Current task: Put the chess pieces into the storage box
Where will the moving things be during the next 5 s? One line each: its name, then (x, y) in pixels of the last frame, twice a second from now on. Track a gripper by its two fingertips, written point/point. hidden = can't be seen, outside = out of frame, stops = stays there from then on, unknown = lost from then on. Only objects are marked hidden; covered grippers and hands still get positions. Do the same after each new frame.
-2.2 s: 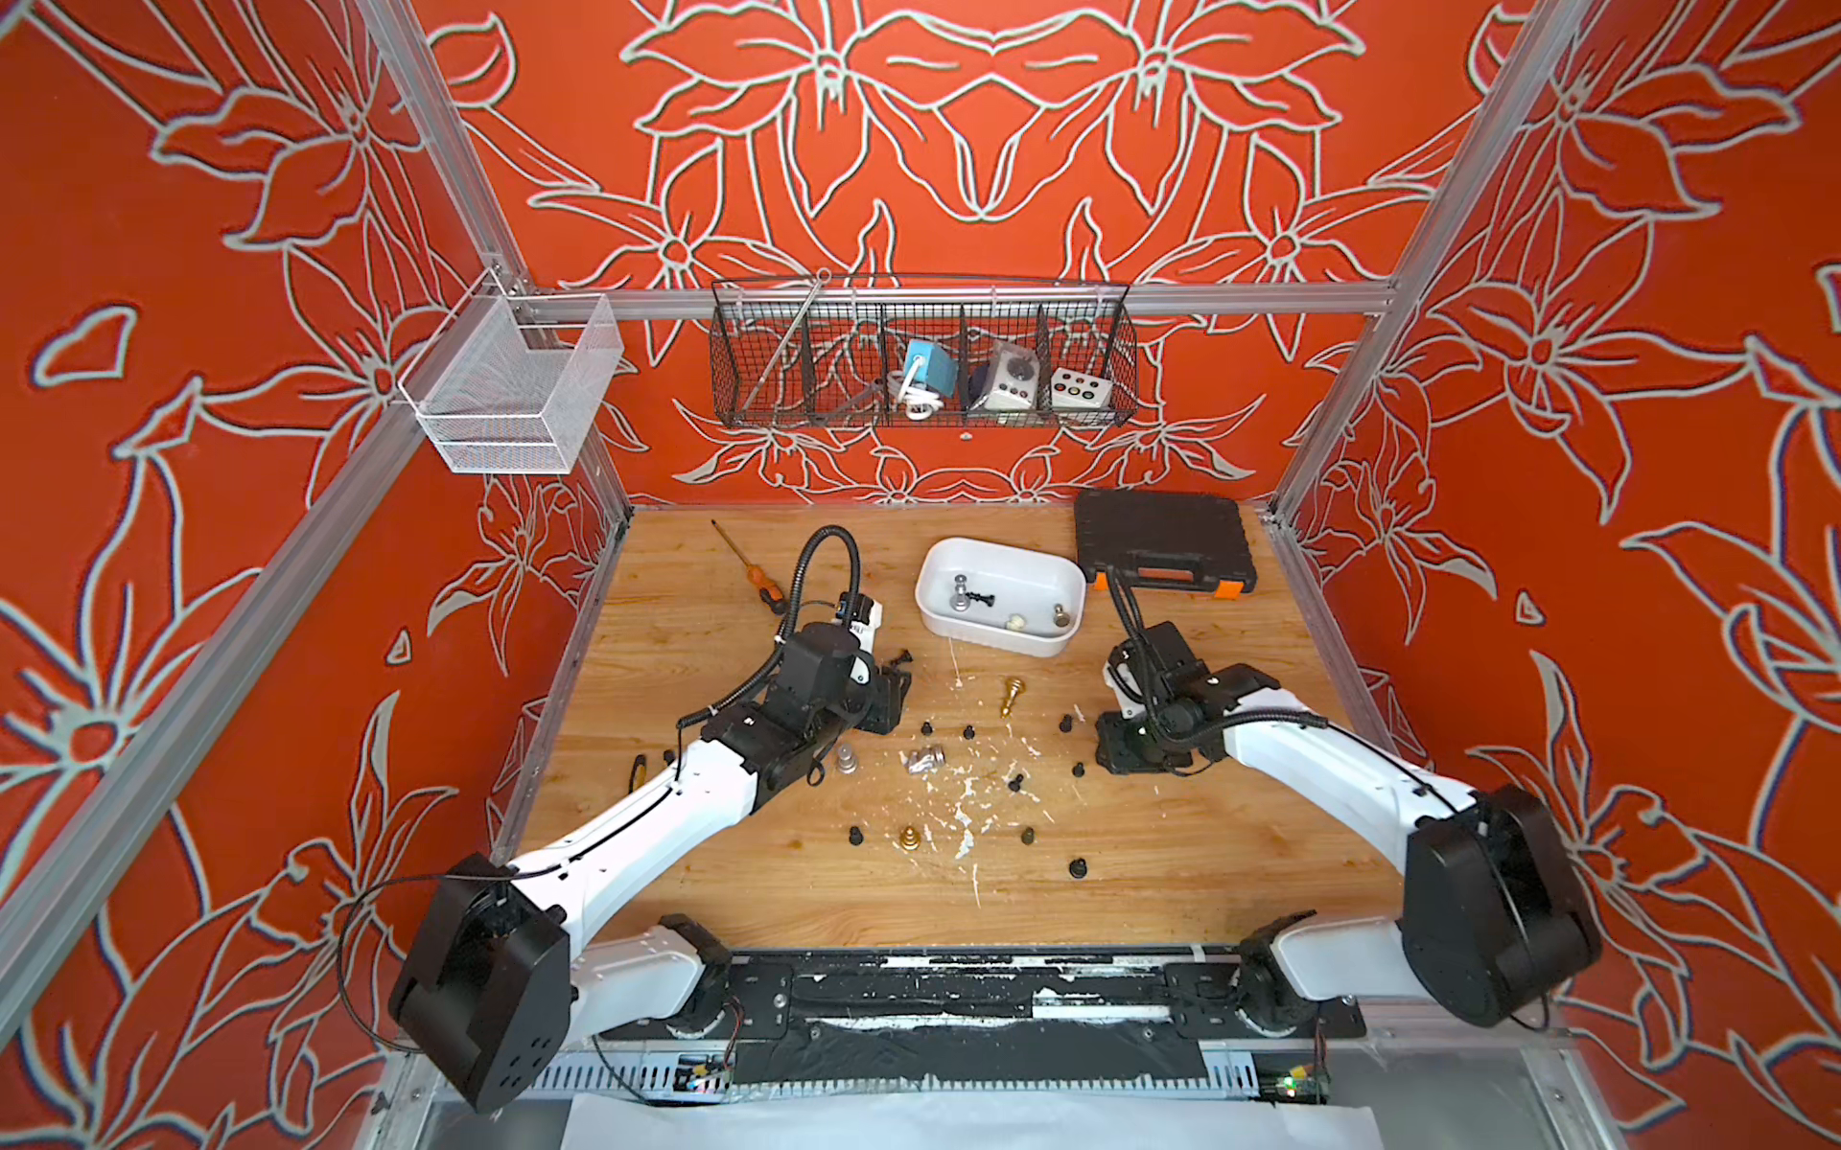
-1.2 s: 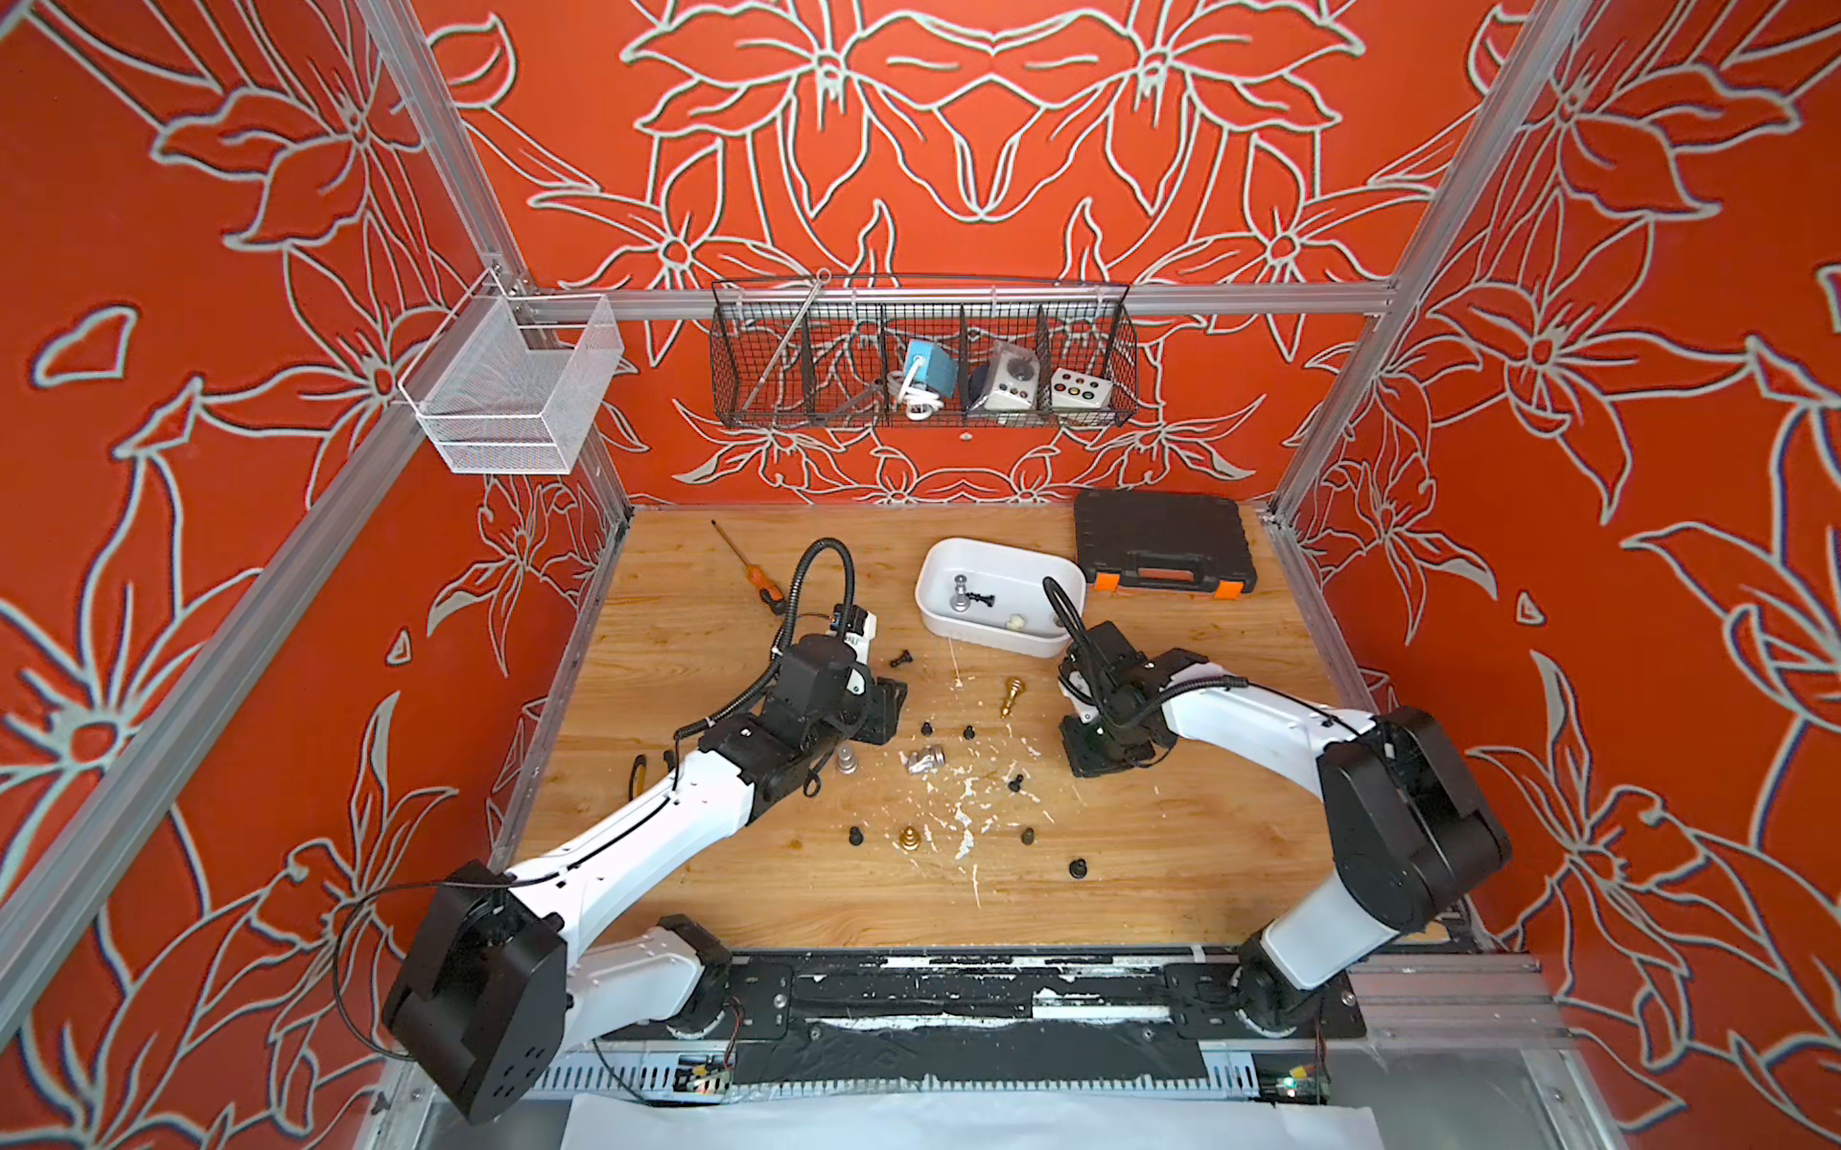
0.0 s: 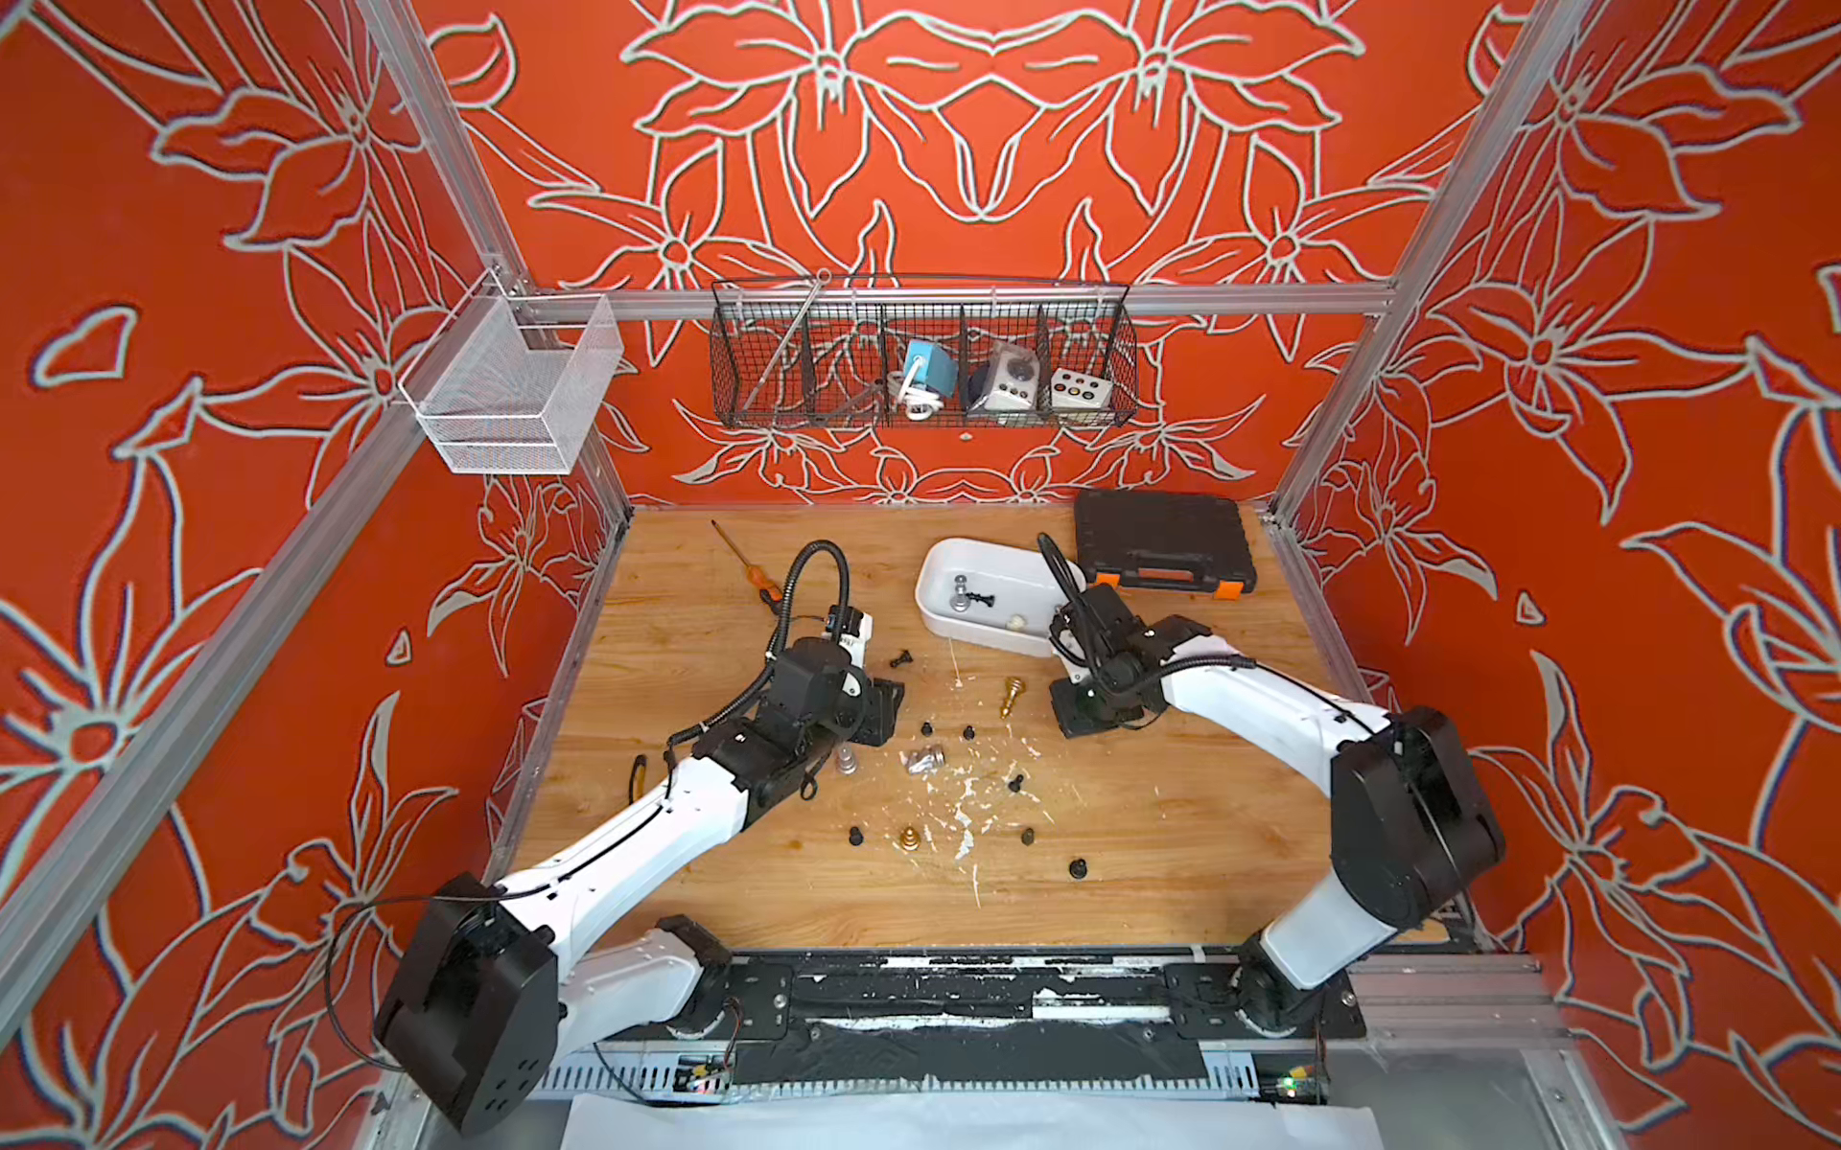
robot's left gripper: (868, 683)/(901, 688) (864, 682)/(898, 688) (859, 696)/(893, 701) (858, 701)/(892, 707) (858, 701)/(892, 707) (858, 702)/(892, 707) (856, 705)/(890, 710) (846, 723)/(881, 727) (837, 732)/(872, 736) (832, 744)/(868, 747) (831, 748)/(866, 752)
robot's right gripper: (1062, 724)/(1067, 723) (1031, 603)/(1036, 602) (1020, 599)/(1025, 599) (1016, 591)/(1030, 592) (1012, 588)/(1027, 589) (1013, 585)/(1028, 587) (1027, 600)/(1041, 601) (1046, 639)/(1061, 639) (1062, 673)/(1078, 673) (1071, 692)/(1087, 692) (1074, 695)/(1091, 695)

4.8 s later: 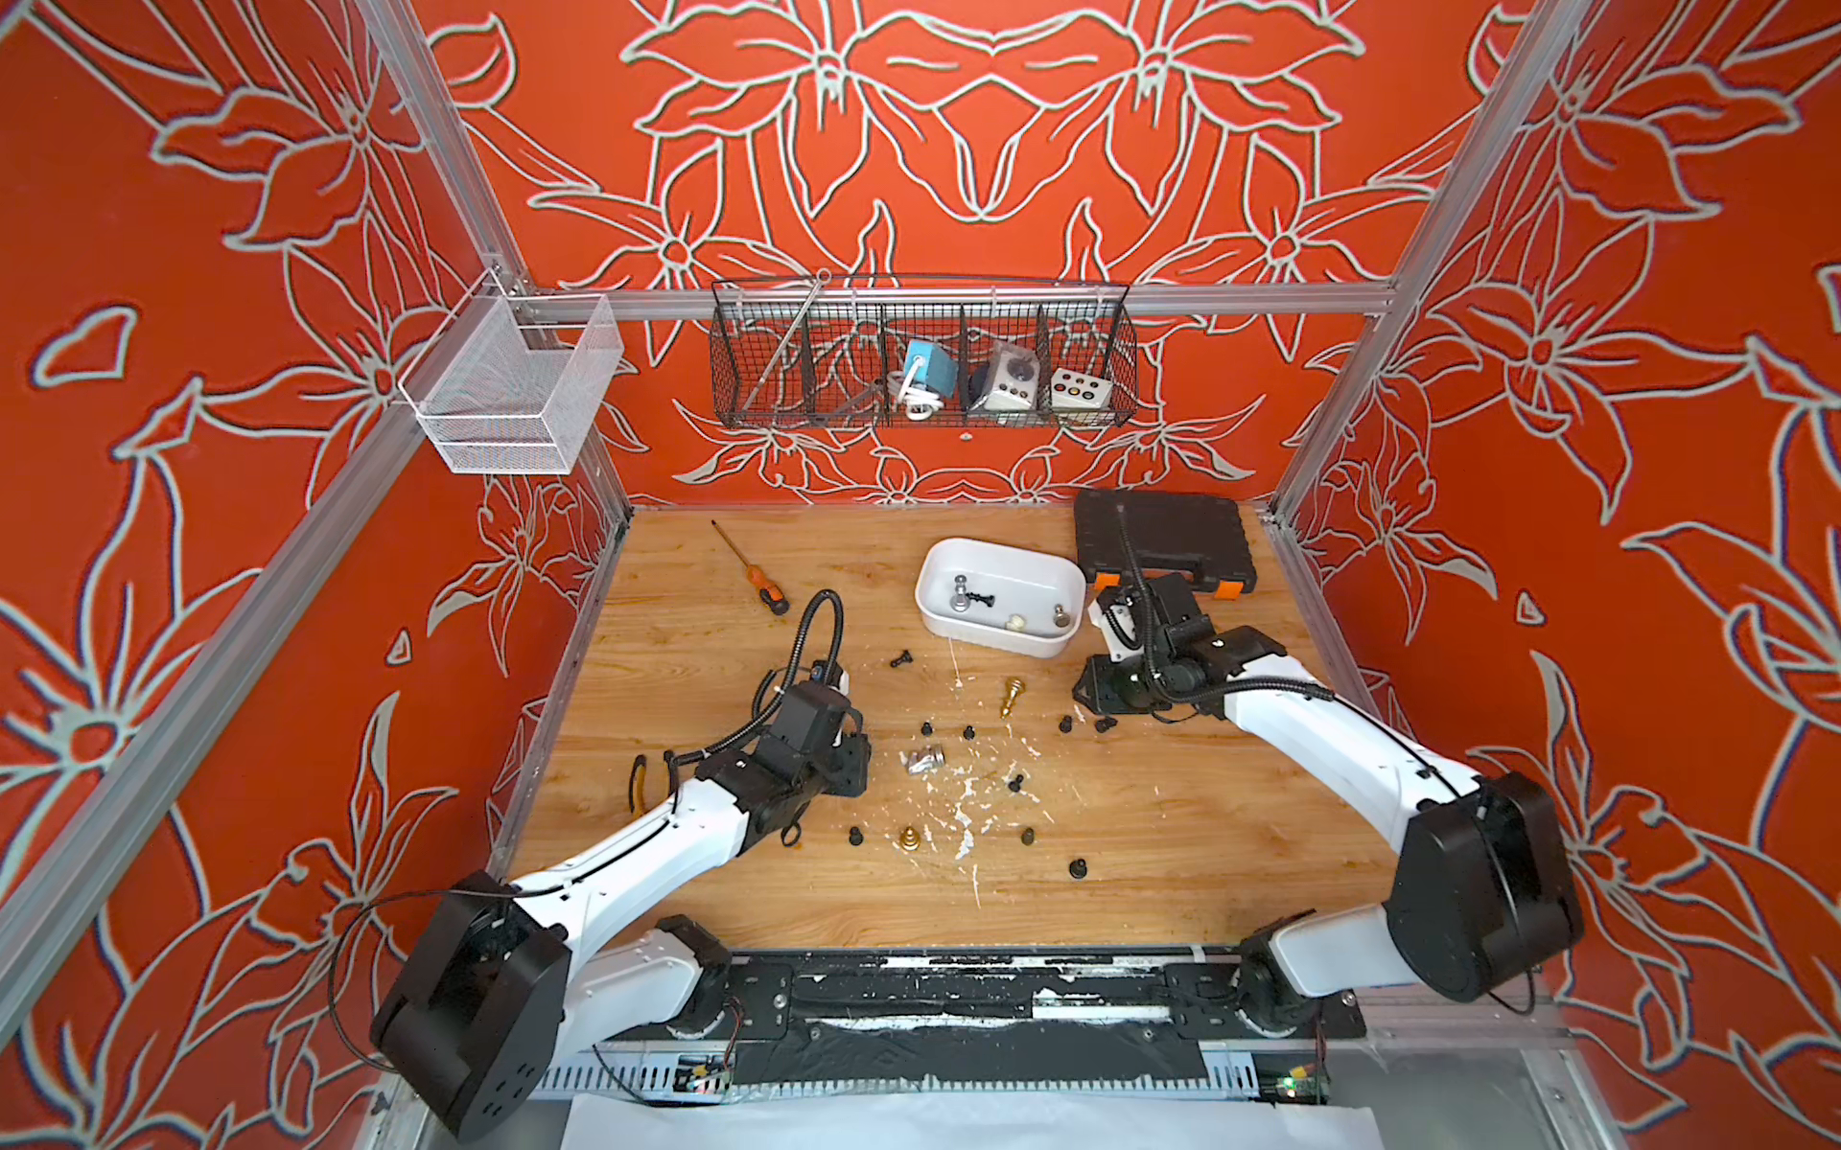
robot's left gripper: (831, 747)/(867, 750) (828, 747)/(862, 750) (830, 750)/(860, 752) (835, 751)/(860, 752) (840, 749)/(860, 751) (847, 748)/(861, 749) (854, 743)/(864, 744) (904, 666)/(913, 667) (1002, 592)/(1011, 594) (1050, 565)/(1059, 566) (1050, 574)/(1058, 575)
robot's right gripper: (1074, 694)/(1090, 694) (1075, 698)/(1092, 697) (1077, 706)/(1093, 706) (1079, 711)/(1095, 711) (1079, 711)/(1096, 710) (1080, 713)/(1097, 713) (1085, 715)/(1102, 715) (1103, 727)/(1120, 728) (1119, 766)/(1135, 768) (1124, 778)/(1140, 780) (1125, 783)/(1141, 785)

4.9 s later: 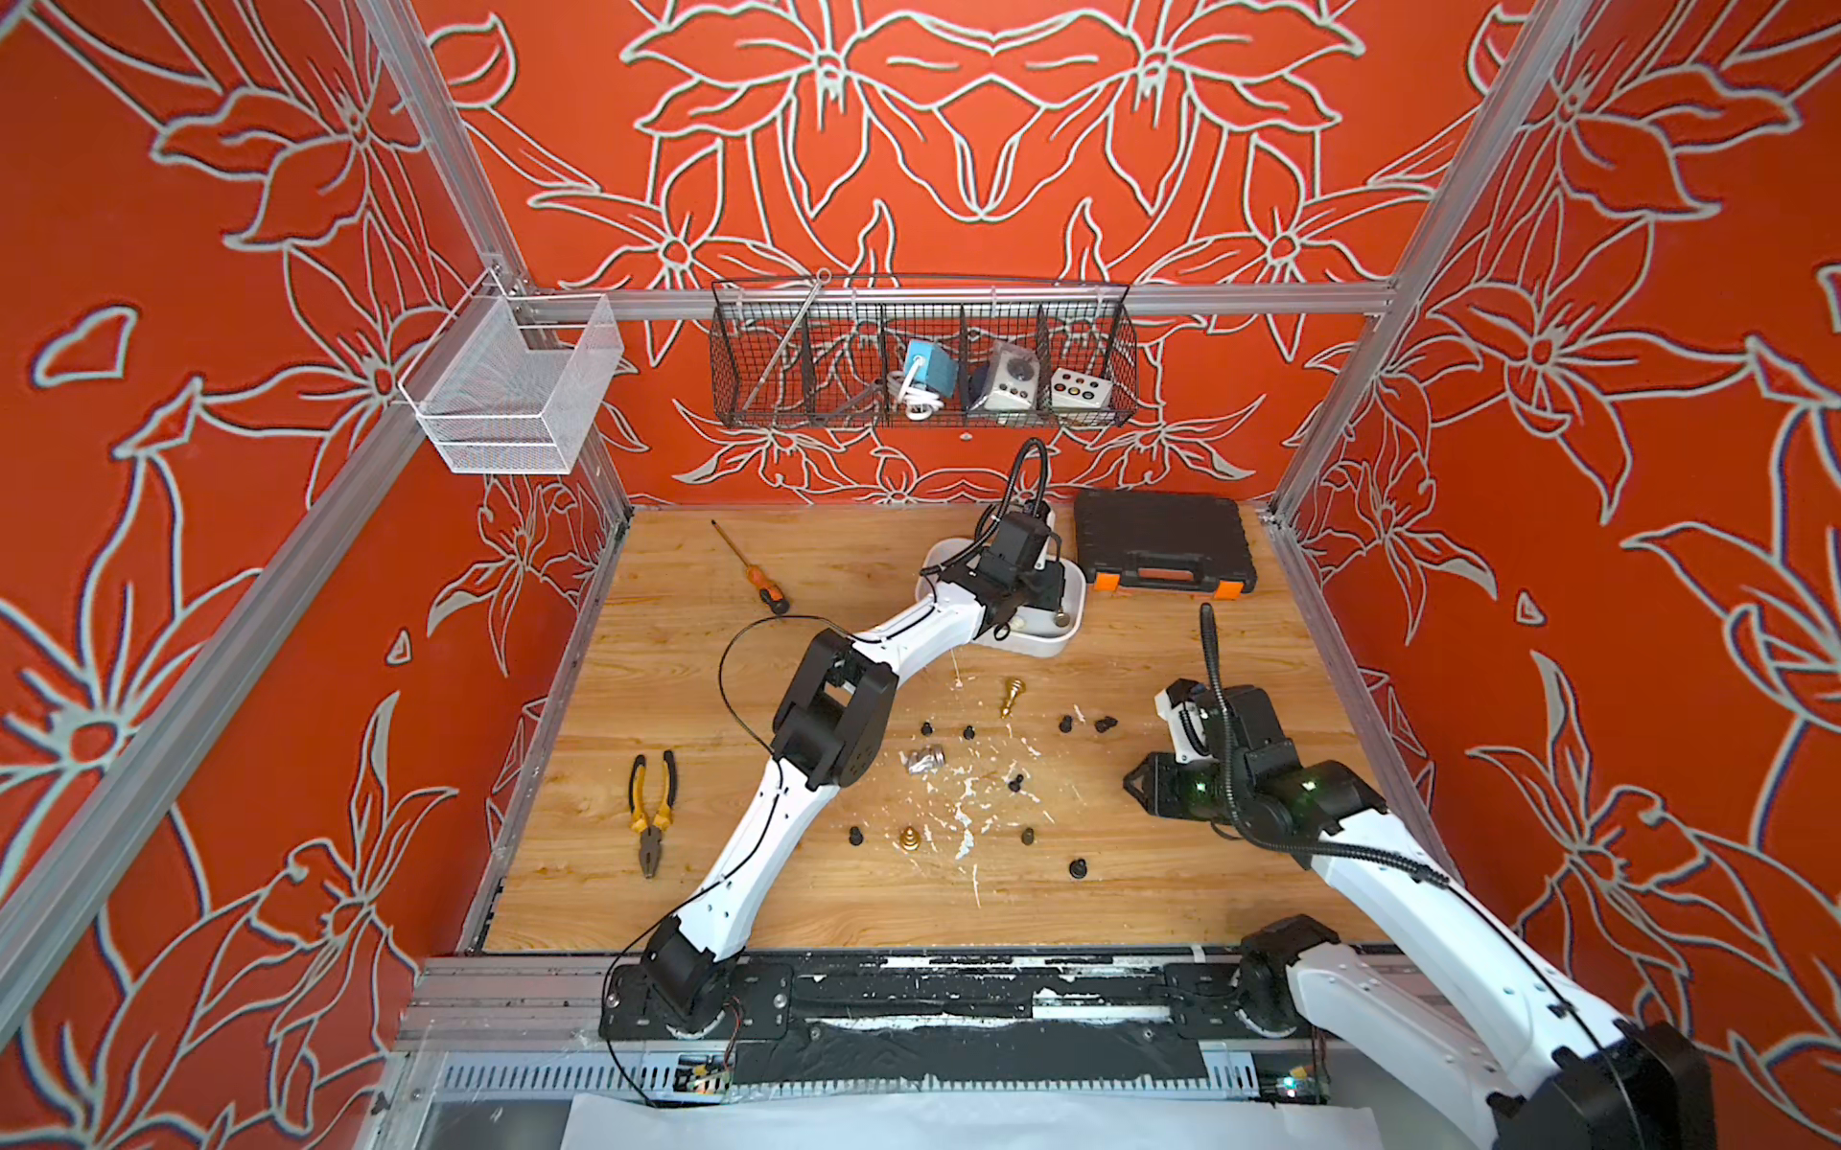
robot's left gripper: (1050, 574)/(1058, 576) (1046, 570)/(1066, 573) (1039, 575)/(1062, 578) (1024, 539)/(1051, 544) (974, 591)/(1002, 597) (919, 630)/(948, 634) (881, 659)/(910, 661) (871, 672)/(900, 674) stops
robot's right gripper: (1125, 783)/(1141, 785) (1126, 784)/(1142, 787) (1128, 786)/(1144, 789) (1134, 785)/(1150, 788) (1134, 776)/(1149, 779) (1118, 773)/(1133, 775) (1088, 774)/(1105, 773) (1040, 774)/(1061, 772) (1009, 774)/(1029, 772) stops

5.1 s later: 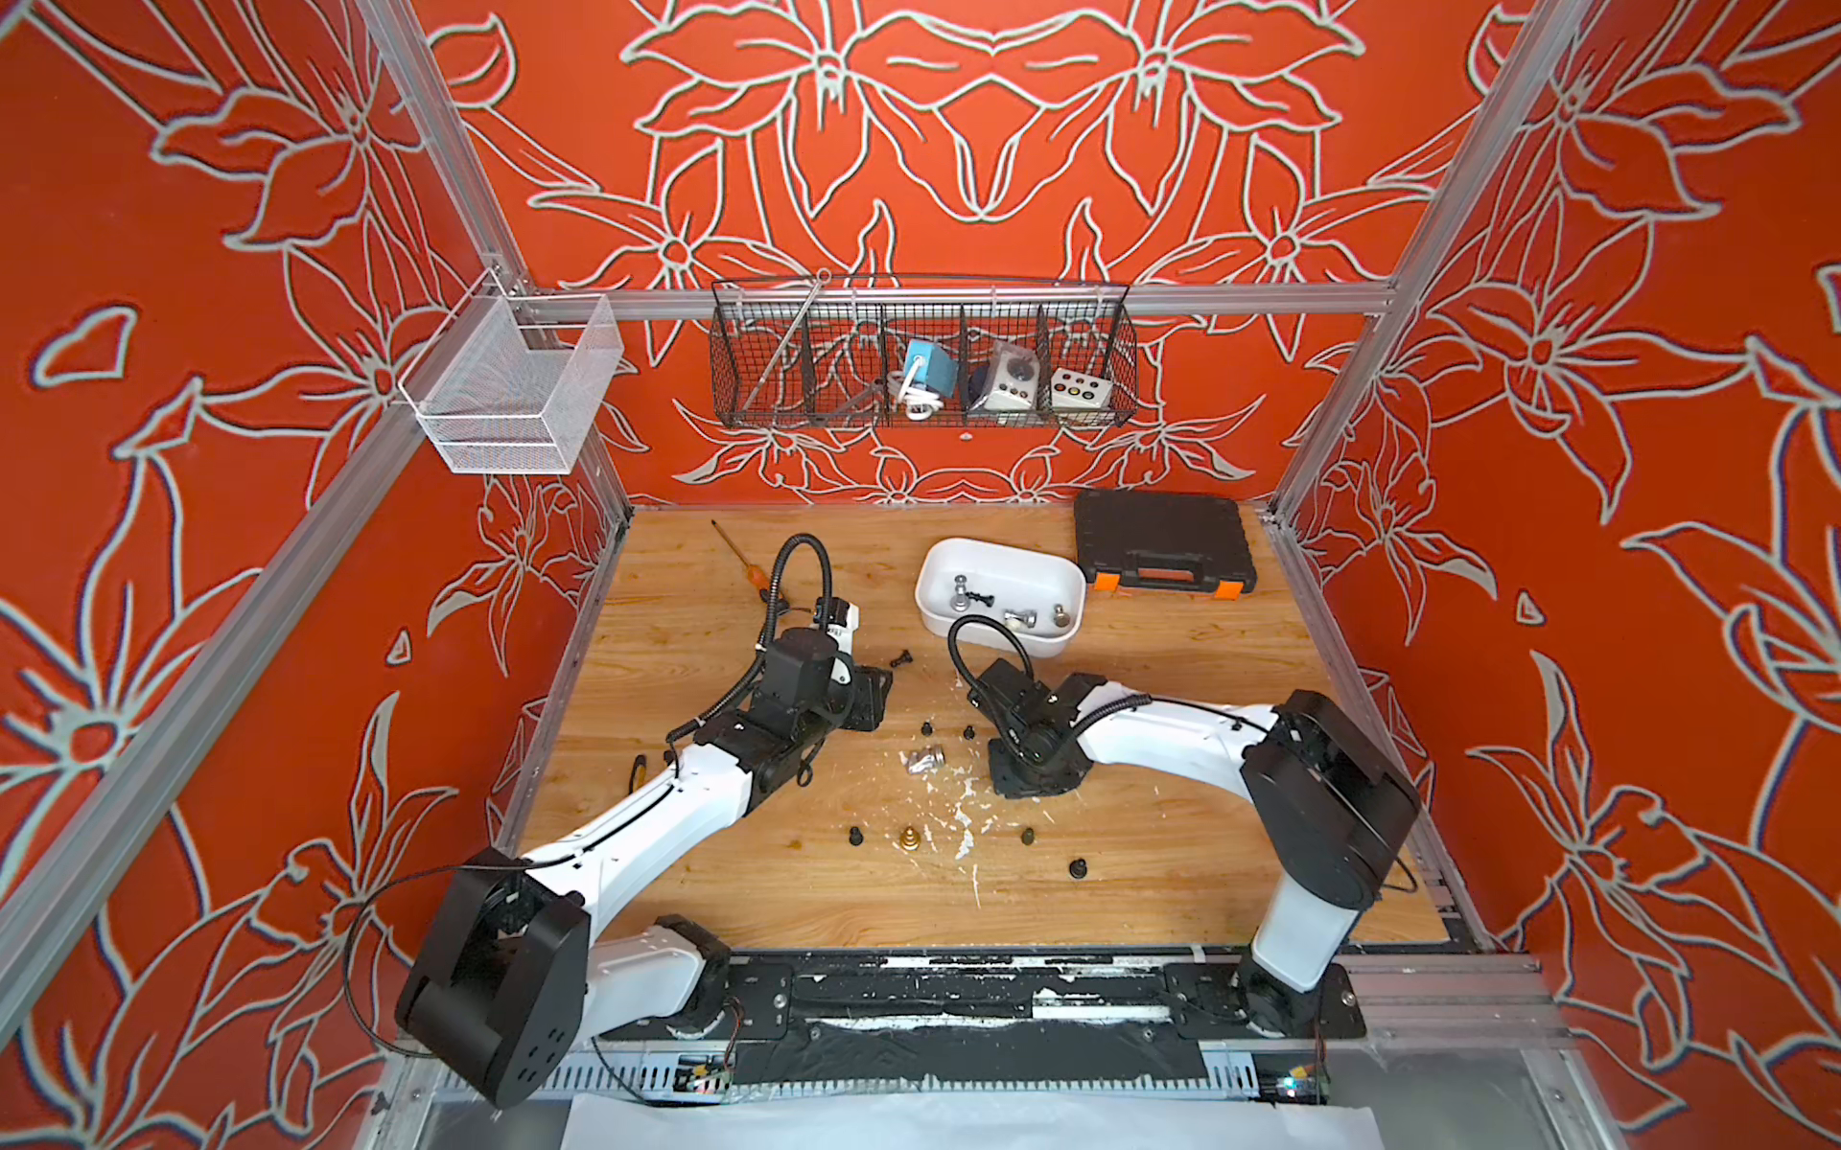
robot's right gripper: (1008, 786)/(1026, 785) (1011, 781)/(1026, 780) (1014, 780)/(1026, 779) (1014, 781)/(1027, 781) (1017, 784)/(1025, 784) (1018, 780)/(1024, 780) (1017, 732)/(1023, 731) (1016, 601)/(1022, 601) (1022, 581)/(1028, 582) (1009, 580)/(1017, 581) (1005, 578)/(1015, 580)

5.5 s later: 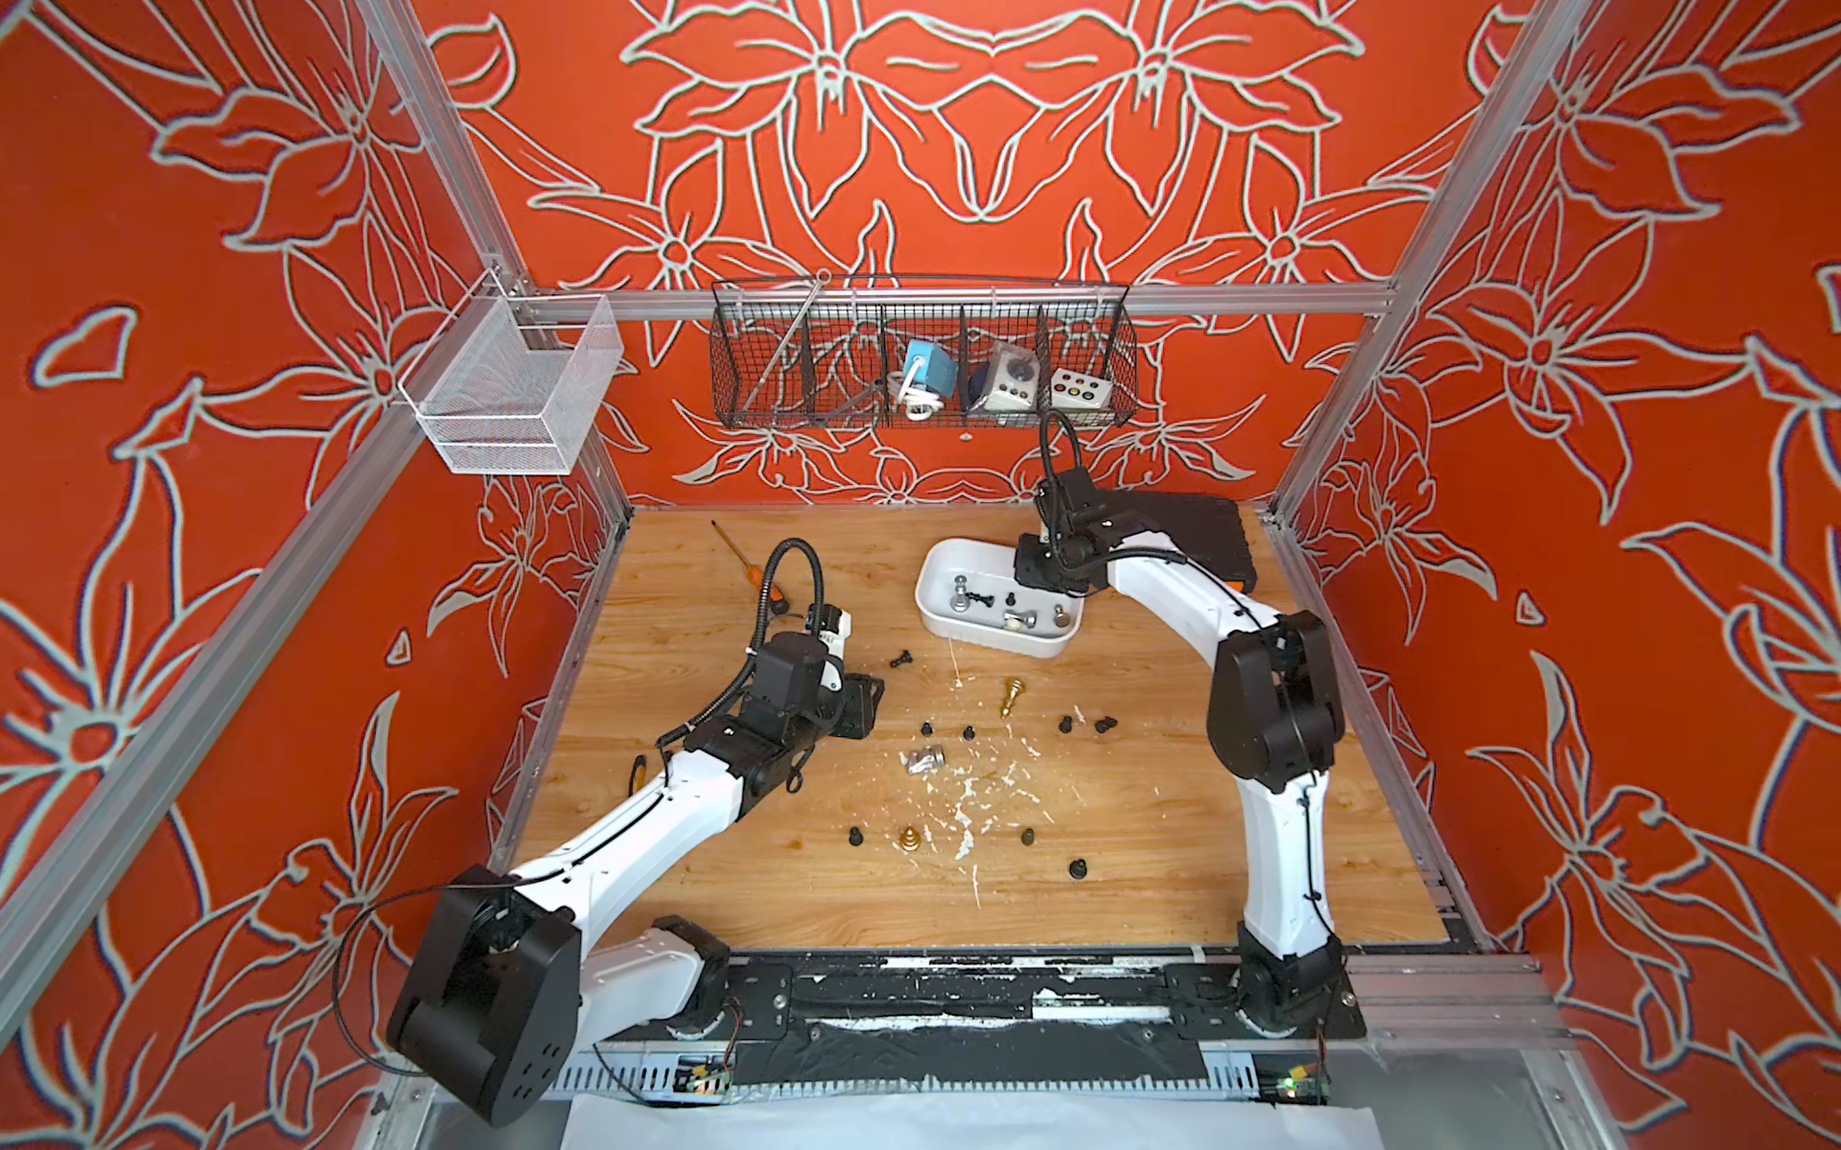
robot's left gripper: (853, 683)/(882, 685) (856, 676)/(885, 680) (877, 653)/(905, 662) (886, 647)/(911, 660) (894, 646)/(916, 662) (898, 652)/(917, 665) (904, 653)/(916, 661) (908, 657)/(916, 663) (911, 658)/(920, 663) (926, 600)/(935, 605) (948, 561)/(957, 565)
robot's right gripper: (1022, 571)/(1032, 573) (1068, 612)/(1081, 614) (1120, 737)/(1135, 738) (1132, 777)/(1146, 780) (1129, 783)/(1143, 788) stops

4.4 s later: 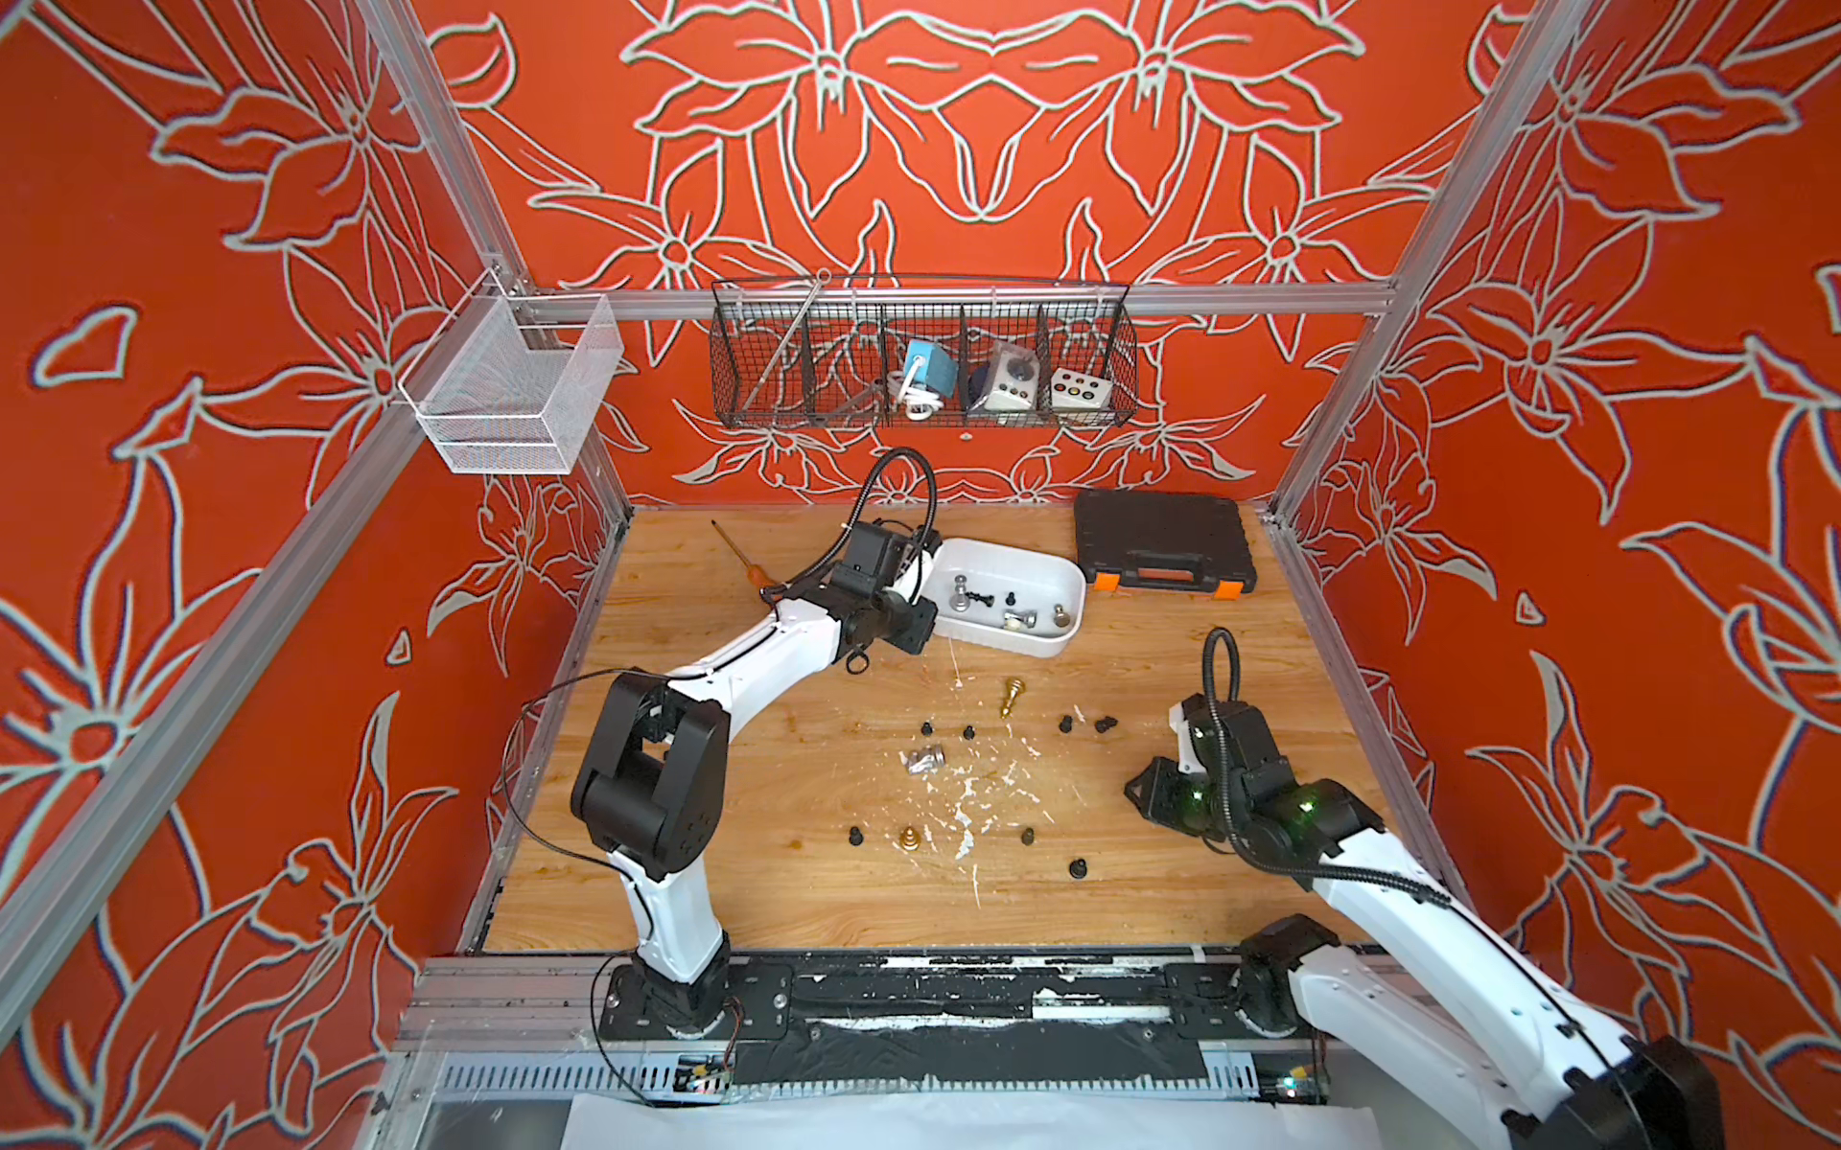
robot's left gripper: (922, 614)/(932, 619) (944, 561)/(954, 565) (958, 552)/(967, 555) (962, 555)/(971, 558) (955, 554)/(967, 558) (949, 549)/(967, 555) (949, 549)/(967, 555) (950, 528)/(969, 535) (946, 523)/(966, 530) (926, 553)/(948, 559) (897, 633)/(919, 638)
robot's right gripper: (1127, 789)/(1140, 795) (1126, 791)/(1140, 796) (1129, 799)/(1143, 804) (1131, 799)/(1145, 804) (1131, 799)/(1145, 804) (1132, 797)/(1146, 802) (1133, 798)/(1146, 802) (1134, 801)/(1147, 806) (1135, 803)/(1149, 807) (1132, 789)/(1146, 793) (1107, 742)/(1121, 743)

